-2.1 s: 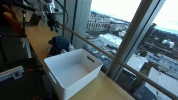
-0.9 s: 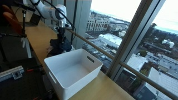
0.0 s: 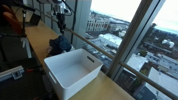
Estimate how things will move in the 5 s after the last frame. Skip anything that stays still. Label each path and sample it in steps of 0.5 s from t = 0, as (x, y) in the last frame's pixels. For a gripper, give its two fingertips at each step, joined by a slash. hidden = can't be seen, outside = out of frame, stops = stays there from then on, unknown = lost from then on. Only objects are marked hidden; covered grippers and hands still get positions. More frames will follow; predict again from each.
dark navy garment: (60, 45) (60, 45) (60, 46) (60, 46) (62, 43) (71, 33) (86, 22) (89, 23) (87, 35) (83, 52) (78, 69)
gripper: (63, 33)/(62, 33) (60, 39)/(56, 37) (58, 45)/(54, 43) (57, 46)/(56, 45) (59, 35)/(59, 35) (71, 19)/(70, 19) outside outside (92, 7)/(90, 6) (77, 13)/(73, 11) (59, 26)/(54, 23)

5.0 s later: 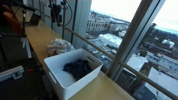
pale pink printed shirt: (56, 48) (56, 48) (56, 49) (56, 48) (56, 47) (58, 40) (61, 32) (80, 27) (84, 30) (82, 37) (78, 46)
off-white cloth: (63, 44) (63, 44) (63, 46) (63, 45) (63, 44) (67, 33) (73, 21) (91, 8) (101, 12) (99, 21) (93, 32)
gripper: (59, 26)/(54, 23) (58, 39)/(54, 35) (61, 52)/(57, 48) (59, 52)/(57, 50) (60, 47)/(59, 46) (62, 34)/(62, 34) (69, 17)/(69, 17) outside outside (97, 13)/(97, 13) (92, 26)/(92, 26)

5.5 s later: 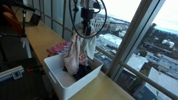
pale pink printed shirt: (75, 54) (72, 60) (71, 70) (69, 77) stops
off-white cloth: (88, 42) (83, 49) (80, 60) (77, 65) stops
bright pink cloth: (58, 47) (58, 47) (58, 47) (58, 47) (58, 47) (58, 47) (58, 48) (57, 49) (57, 50) stops
gripper: (85, 37)/(85, 37) (82, 42)/(81, 39) (85, 35)/(81, 31) (77, 28)/(73, 24) (63, 30)/(59, 27) (62, 37)/(56, 33) (65, 46)/(59, 43) (61, 57)/(55, 54) (61, 60)/(56, 56) (62, 59)/(60, 57) (62, 58)/(62, 58)

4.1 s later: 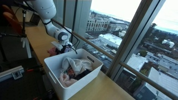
bright pink cloth: (56, 51) (57, 51) (57, 51) (57, 50) (58, 46) (59, 37) hidden hidden hidden (80, 8) (81, 14)
lavender checkered garment: (66, 50) (66, 50) (66, 50) (67, 49) (64, 47) (66, 40) (71, 33) (77, 26) (80, 22) (82, 27) (89, 37)
small cream cloth item: (72, 49) (72, 49) (72, 49) (72, 49) (71, 49) hidden hidden hidden (65, 52) stops
gripper: (61, 59)/(57, 56) (62, 58)/(61, 57) (62, 58)/(62, 58) (62, 55)/(62, 54) (61, 43)/(60, 43) (64, 27)/(64, 27) (76, 2)/(75, 2) outside outside outside outside

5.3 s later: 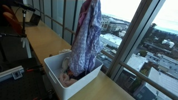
bright pink cloth: (83, 19) (78, 36) (73, 52) (71, 61) stops
lavender checkered garment: (88, 43) (85, 52) (83, 62) (81, 67) stops
brown plush animal: (56, 57) (56, 57) (56, 57) (56, 57) (56, 57) (56, 57) (56, 57) (56, 57) (56, 56) (56, 55) (59, 50)
gripper: outside (89, 16)/(88, 16) (87, 19)/(83, 17) (75, 20)/(68, 18) (63, 33)/(57, 30) (57, 46)/(52, 43) (55, 56)/(50, 52) (58, 61)/(54, 57) (58, 62)/(54, 58) (56, 59)/(54, 57) (56, 53)/(56, 53)

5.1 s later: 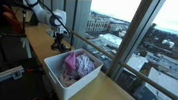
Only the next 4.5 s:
bright pink cloth: (70, 61) (70, 61) (70, 61) (70, 61) (70, 62) (70, 65) stops
brown plush animal: (60, 47) (74, 38) (90, 36) (89, 40) (80, 57) (76, 58) stops
small cream cloth item: (66, 50) (73, 48) (68, 51) stops
gripper: (59, 50)/(59, 50) (74, 39)/(74, 39) (87, 38)/(87, 38) (87, 42)/(87, 41) (88, 38)/(85, 35) (81, 34)/(76, 31) (70, 38)/(64, 36) (67, 42)/(59, 42) (70, 40)/(62, 41) (75, 40)/(67, 40)

